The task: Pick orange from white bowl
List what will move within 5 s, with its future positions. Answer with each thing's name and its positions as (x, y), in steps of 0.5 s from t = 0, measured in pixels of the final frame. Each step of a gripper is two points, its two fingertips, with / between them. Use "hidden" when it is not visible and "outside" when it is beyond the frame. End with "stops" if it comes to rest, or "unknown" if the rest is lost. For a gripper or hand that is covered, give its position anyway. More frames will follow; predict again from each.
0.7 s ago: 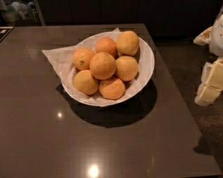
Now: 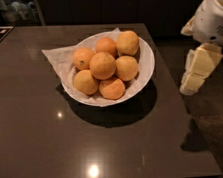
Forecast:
robot gripper: (187, 92)/(183, 33) (173, 85)/(169, 26) (158, 83)/(153, 25) (142, 84)/(135, 26) (126, 85)/(116, 29) (122, 83)/(113, 30) (117, 81)/(110, 31) (113, 80)/(107, 33) (110, 80)/(105, 36) (107, 81)/(103, 40) (105, 82)/(102, 46)

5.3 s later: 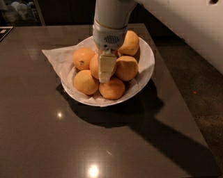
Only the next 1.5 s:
orange: (103, 66) (103, 66) (103, 61) (103, 54)
robot gripper: (104, 81)/(102, 49) (104, 79)/(102, 51) (104, 75)/(102, 46) (104, 68)/(101, 38)

